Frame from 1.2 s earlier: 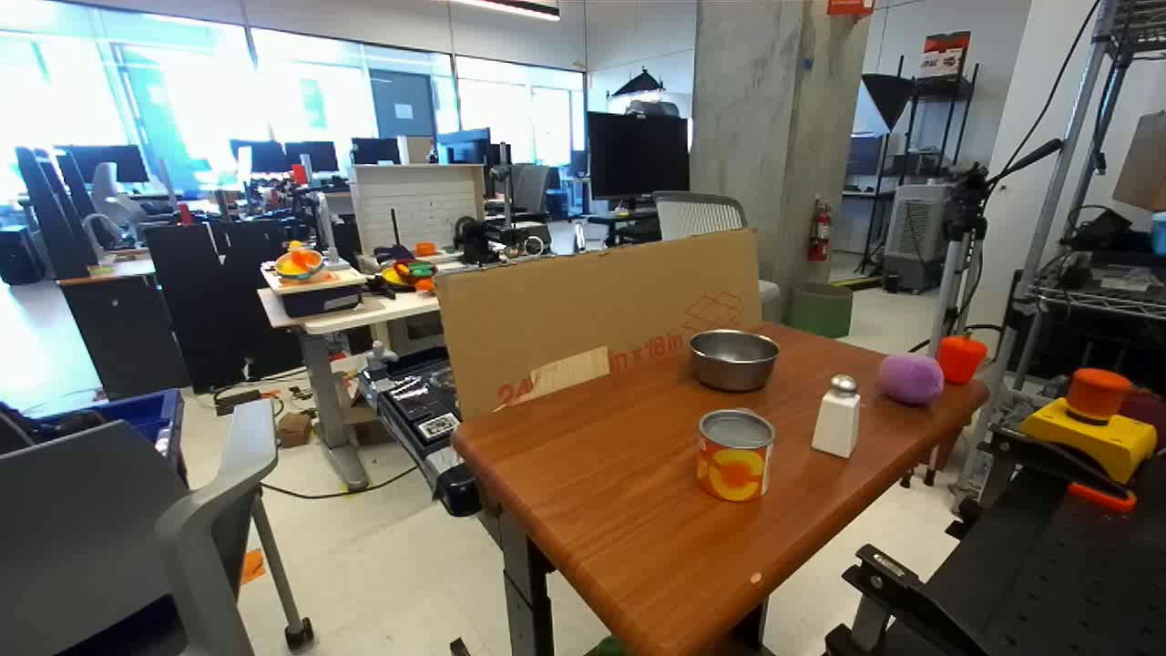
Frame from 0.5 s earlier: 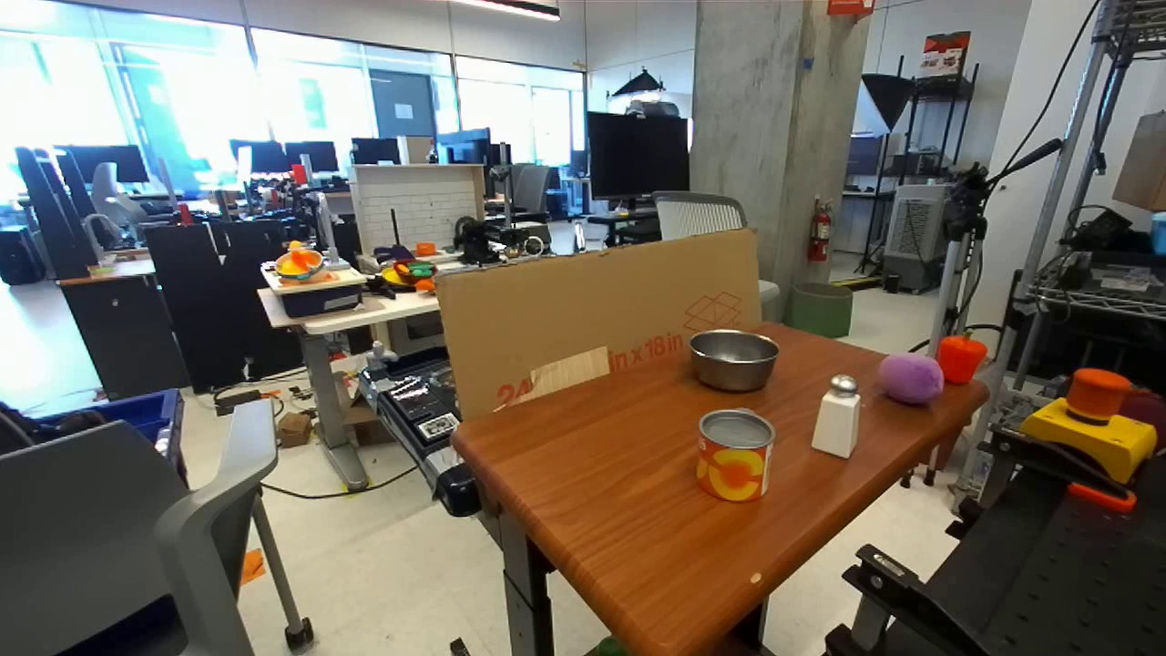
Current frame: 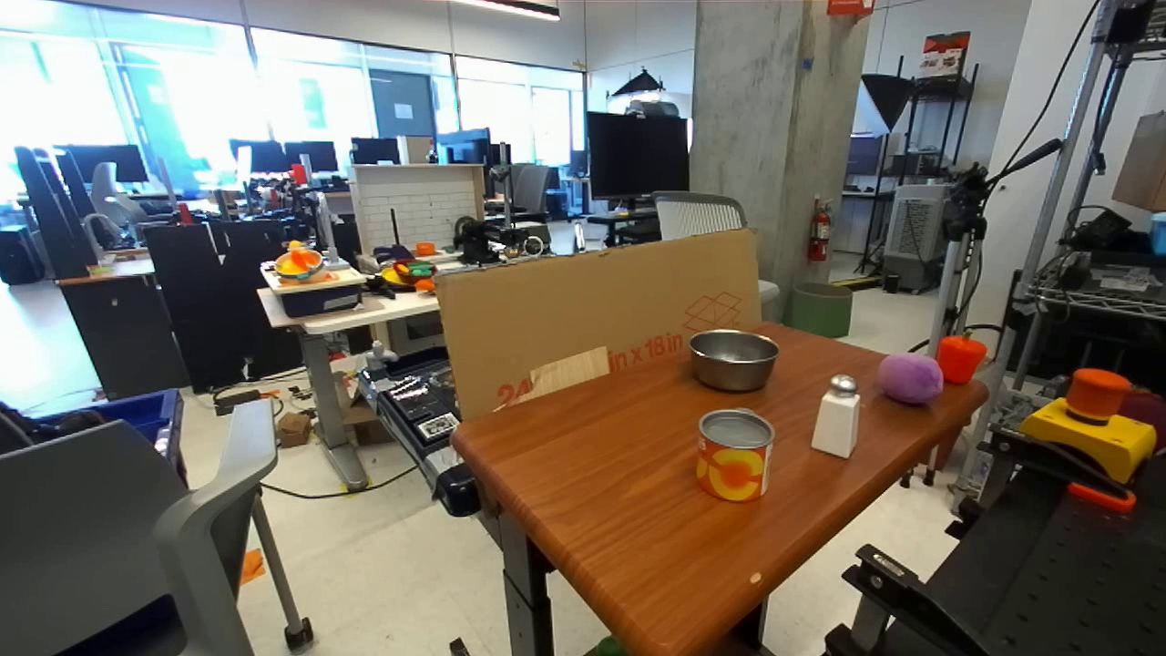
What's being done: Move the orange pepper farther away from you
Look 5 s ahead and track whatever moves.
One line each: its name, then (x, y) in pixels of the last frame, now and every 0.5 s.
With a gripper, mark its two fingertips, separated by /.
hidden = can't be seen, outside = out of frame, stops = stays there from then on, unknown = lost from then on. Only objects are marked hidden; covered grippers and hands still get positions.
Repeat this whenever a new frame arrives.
orange pepper: (960, 359) (960, 359) (960, 359) (960, 359) (961, 360) (959, 357) (915, 335) (835, 318) (804, 325) stops
gripper: outside/(1131, 40) (1106, 163)/(1059, 177) (1066, 277)/(1023, 291) (1031, 330)/(993, 346) (1008, 349)/(972, 366) (973, 362)/(951, 375) (928, 334)/(913, 343) (842, 326)/(824, 333) (812, 330)/(794, 336) (829, 328)/(792, 337) (868, 295)/(831, 302)

